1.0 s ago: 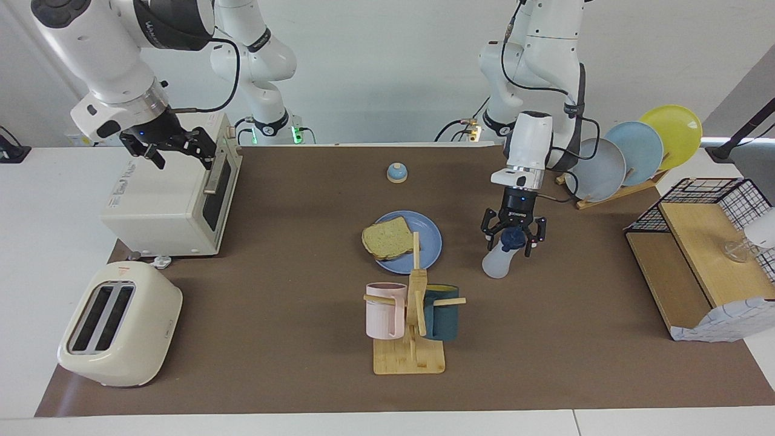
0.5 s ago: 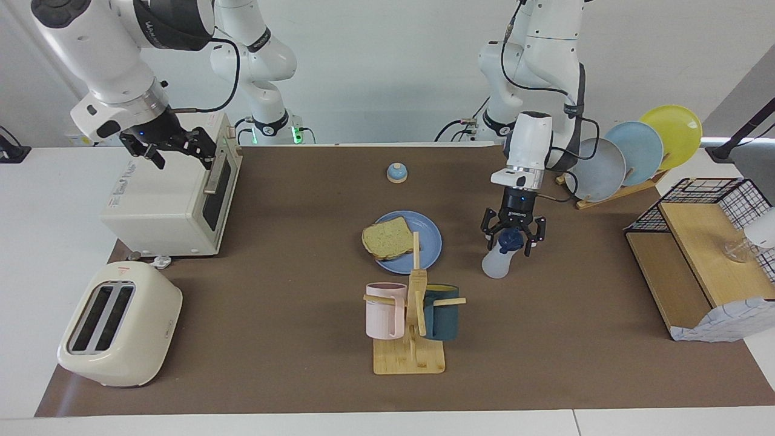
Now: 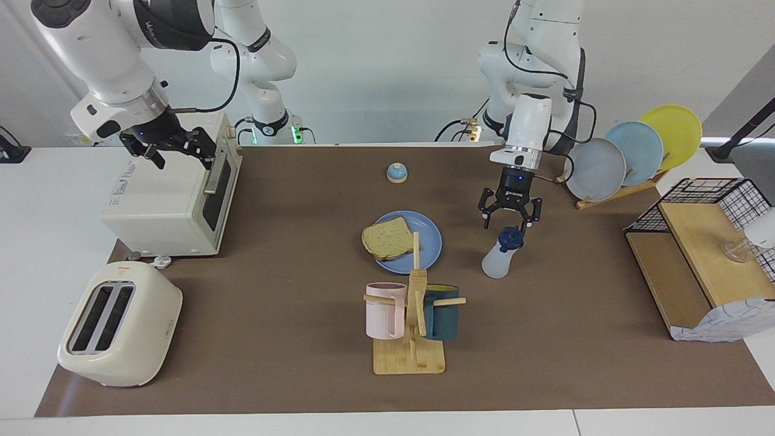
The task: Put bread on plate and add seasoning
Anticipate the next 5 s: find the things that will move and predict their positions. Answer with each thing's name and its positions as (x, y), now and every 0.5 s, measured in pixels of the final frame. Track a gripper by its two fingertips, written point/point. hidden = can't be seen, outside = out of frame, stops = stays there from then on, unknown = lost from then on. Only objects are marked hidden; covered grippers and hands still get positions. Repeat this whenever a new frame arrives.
robot's left gripper: (489, 230)/(522, 237) (449, 214)/(481, 224) (429, 212)/(460, 223) (435, 213)/(471, 221) (461, 202)/(501, 206) (530, 189)/(572, 190) (571, 185)/(612, 183) (577, 163)/(619, 161) (573, 152)/(614, 151) (567, 158)/(606, 158) (567, 156)/(607, 156)
robot's right gripper: (164, 166)/(208, 167) (164, 166)/(208, 167) (164, 166)/(208, 167) (164, 166)/(208, 167) (164, 166)/(208, 167) (164, 166)/(208, 167) (173, 166)/(217, 166) (215, 181)/(258, 174) (232, 185)/(273, 179) (195, 161)/(240, 159) (177, 165)/(222, 163)

